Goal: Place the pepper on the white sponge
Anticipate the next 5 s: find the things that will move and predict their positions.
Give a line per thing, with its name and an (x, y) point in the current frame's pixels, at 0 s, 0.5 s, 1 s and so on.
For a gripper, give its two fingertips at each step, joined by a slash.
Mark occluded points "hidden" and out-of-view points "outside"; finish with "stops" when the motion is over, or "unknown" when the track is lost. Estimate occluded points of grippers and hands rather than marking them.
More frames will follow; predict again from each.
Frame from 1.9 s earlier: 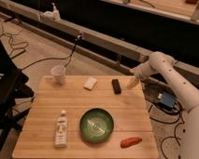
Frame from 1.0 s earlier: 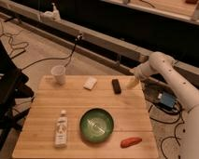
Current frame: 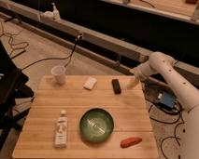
robot's right gripper: (128, 89)/(131, 73) (129, 92)/(130, 75) (135, 97)/(134, 80) (143, 106)/(141, 89) (150, 119)/(149, 101) (150, 119)/(149, 101) (147, 122)/(143, 103) (145, 131)/(140, 110) (141, 141)/(135, 118) (137, 148)/(131, 124) (136, 149)/(131, 125)

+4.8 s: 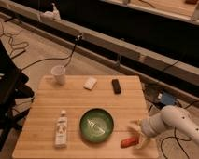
red pepper: (131, 142) (131, 139) (130, 135) (130, 131) (129, 125) (123, 108) (112, 95) (102, 90) (100, 91) (100, 84) (94, 79)
robot's right gripper: (137, 148)/(131, 124) (134, 150)/(129, 127) (131, 145)/(129, 131) (131, 134)/(131, 132) (131, 127)/(131, 125) (127, 111)/(127, 110) (115, 96)/(115, 95) (101, 92)/(101, 91) (101, 92)/(101, 91) (101, 87)/(102, 86) (96, 79)/(96, 78)

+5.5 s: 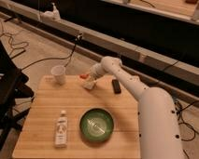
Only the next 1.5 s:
robot's right gripper: (88, 79)/(88, 76) (89, 84)/(90, 73) (90, 86)/(91, 72) (92, 86)/(93, 72)

